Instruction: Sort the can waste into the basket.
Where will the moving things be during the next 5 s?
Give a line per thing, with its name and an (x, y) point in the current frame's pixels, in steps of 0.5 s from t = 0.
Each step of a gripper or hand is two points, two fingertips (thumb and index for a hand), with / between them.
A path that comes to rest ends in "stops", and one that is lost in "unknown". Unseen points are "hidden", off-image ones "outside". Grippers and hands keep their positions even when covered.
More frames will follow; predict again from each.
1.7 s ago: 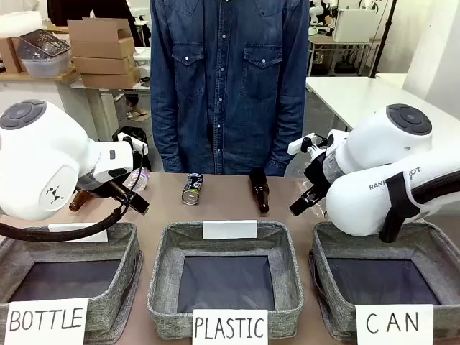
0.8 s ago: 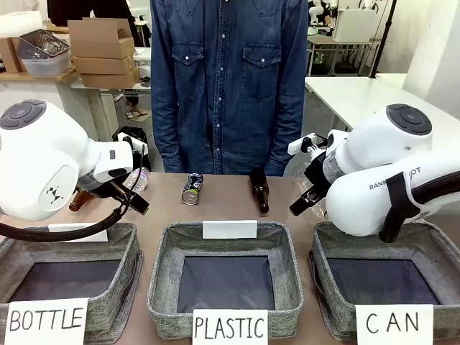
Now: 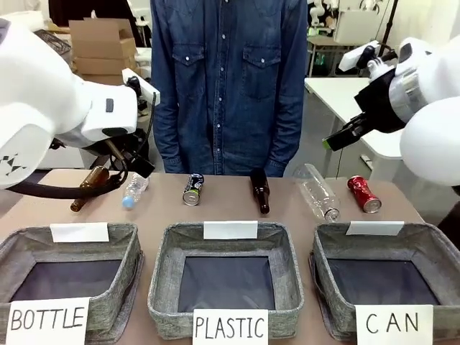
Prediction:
dark brown glass bottle: (259, 189) (259, 189) (259, 189) (259, 189) (259, 189) (253, 183) (235, 125) (225, 52) (225, 57) (190, 87) (95, 206)
hand on the left: outside outside outside outside outside outside outside outside (210, 67)/(214, 88) (201, 80)/(189, 98) (107, 205)/(80, 228)
hand on the right: outside outside outside outside outside (243, 164)/(255, 175) (235, 120)/(233, 131) (234, 56)/(211, 64) (239, 64)/(215, 78) (245, 102)/(226, 129) (259, 174)/(265, 180)
robot's left gripper: (147, 171)/(121, 147) (157, 169)/(130, 150) (108, 120)/(98, 134) (89, 123)/(76, 140) (89, 119)/(76, 138) (103, 135)/(85, 149) (108, 136)/(89, 150) (108, 135)/(89, 149) (106, 134)/(87, 149) (42, 107)/(29, 129) outside
robot's right gripper: (350, 125)/(322, 143) (331, 143)/(307, 157) (368, 145)/(359, 123) (392, 142)/(385, 106) (396, 145)/(389, 110) (396, 146)/(389, 110) (385, 153)/(369, 125) (405, 165)/(374, 152) (411, 175)/(376, 172) (389, 178)/(359, 177) (377, 190)/(349, 190)

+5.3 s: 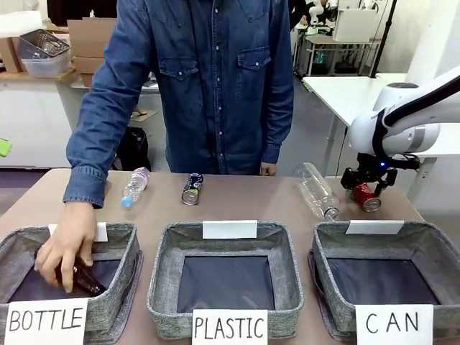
amber brown glass bottle: hidden hidden hidden (90, 187) (90, 187) (90, 187) (90, 187) (90, 187) (109, 170) (158, 129) (215, 52)
red soda can: (364, 193) (365, 189) (366, 184) (367, 179) (405, 170) (424, 201) (424, 208) (408, 238) (381, 281) (374, 284) (373, 285)
hand on the left: (90, 265)/(68, 291) outside outside outside outside outside outside (148, 166)/(135, 171) (123, 170)/(100, 175) (170, 137)/(155, 145) (201, 54)/(219, 63)
robot's left gripper: (6, 152)/outside (8, 150)/outside (8, 150)/outside (8, 150)/outside (7, 149)/outside (51, 168)/(56, 188) (54, 176)/(60, 196) (52, 175)/(59, 194) (52, 174)/(59, 194) (49, 173)/(57, 193) outside/(17, 166)
robot's right gripper: (373, 196)/(350, 197) (363, 197)/(358, 197) (363, 197)/(358, 198) (361, 192)/(361, 192) (393, 185)/(393, 185) (420, 225)/(420, 225) (415, 228)/(413, 231) (417, 224)/(414, 232) (415, 217)/(410, 228) (402, 204)/(397, 205) (389, 156)/(393, 118)

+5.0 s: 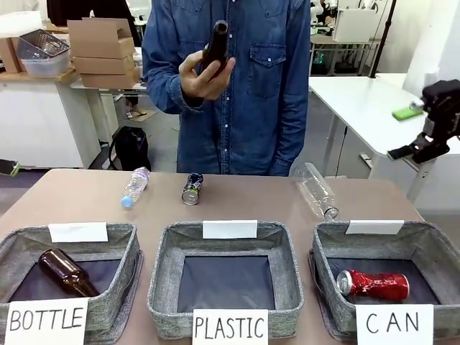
amber brown glass bottle: (215, 52) (215, 49) (103, 196) (48, 267) (39, 282) stops
hand on the left: (201, 54)/(219, 63) (201, 52)/(218, 59) (114, 191)/(91, 208) (62, 258)/(40, 283) (74, 234)/(52, 252) (188, 155)/(185, 161) outside outside outside outside outside
hand on the right: outside outside outside (267, 176)/(272, 183) outside outside outside outside outside (256, 159)/(259, 166) (277, 172)/(297, 179)
robot's left gripper: outside/(17, 166) outside/(20, 167) outside/(18, 169) outside outside outside (8, 141)/(20, 172) (74, 152)/(73, 178) (176, 157)/(155, 172) (182, 170)/(160, 175) (203, 186)/(180, 190)

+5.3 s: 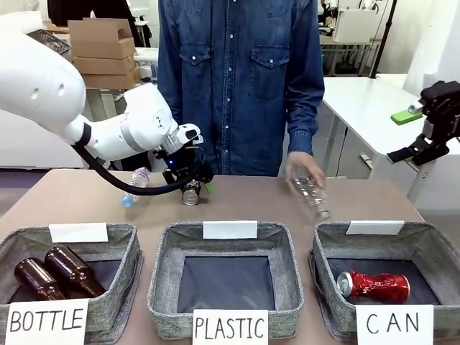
black soda can: (193, 188) (192, 188) (190, 187) (154, 177) (83, 194) (63, 233) (99, 225) (110, 217) (75, 196) (204, 195) (322, 215)
large clear plastic bottle: (309, 190) (259, 102) (231, 53) (223, 114) (210, 231) (215, 283) (220, 279) stops
hand on the right: (289, 180)/(319, 186) (262, 107)/(258, 117) (248, 66)/(223, 80) (237, 109)/(229, 126) (209, 206)/(229, 225) (208, 253)/(226, 270) (220, 218)/(236, 231) (246, 176)/(252, 182) (260, 174)/(265, 179) (260, 180)/(265, 186) outside
robot's left gripper: (210, 191)/(188, 194) (199, 197)/(194, 197) (199, 196)/(195, 196) (176, 183)/(165, 183) (76, 199)/(72, 197) (47, 267)/(66, 255) (89, 252)/(102, 240) (112, 239)/(125, 228) (34, 235)/(51, 215) (192, 223)/(199, 205) (324, 234)/(326, 219)
robot's right gripper: (390, 158)/(393, 121) (390, 158)/(393, 121) (390, 158)/(393, 121) (390, 158)/(393, 121) (390, 158)/(393, 121) (390, 158)/(394, 121) (390, 158)/(394, 121) (390, 158)/(394, 121) (390, 158)/(394, 121) (410, 157)/(412, 120) outside

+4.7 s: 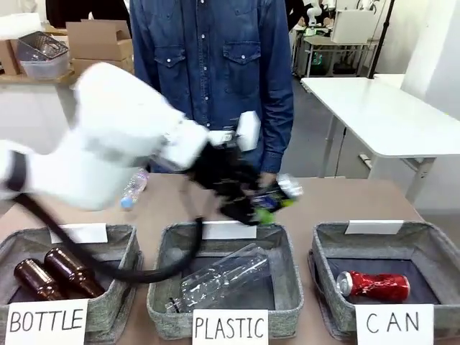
red soda can: (373, 285) (373, 285) (373, 285) (376, 287) (390, 298) stops
black soda can: (272, 196) (355, 227) (372, 234) (370, 241) (359, 266) stops
small plastic bottle with blue cap: (136, 187) (136, 187) (155, 178) (187, 153) (237, 83) (234, 75) (232, 83) (224, 118) (209, 175) (194, 232) (183, 277)
hand on the left: outside (187, 159)/(186, 167) (188, 161)/(178, 167) (197, 146)/(183, 153) (227, 80)/(238, 92) (219, 75)/(237, 86) (219, 82)/(235, 94) (216, 109)/(224, 126) (215, 142)/(218, 158) (215, 175)/(212, 189) (211, 197)/(203, 209)
robot's left gripper: (260, 221)/(264, 204) (352, 250)/(353, 235) (367, 250)/(367, 236) (371, 257)/(371, 236) (365, 255)/(366, 224) (315, 261)/(310, 226) (169, 133)/(155, 132) (4, 77)/(7, 115) (53, 105)/(44, 134) (49, 102)/(41, 131) (49, 102)/(41, 131)
robot's right gripper: outside outside outside outside outside outside outside (375, 149)/(377, 113) stops

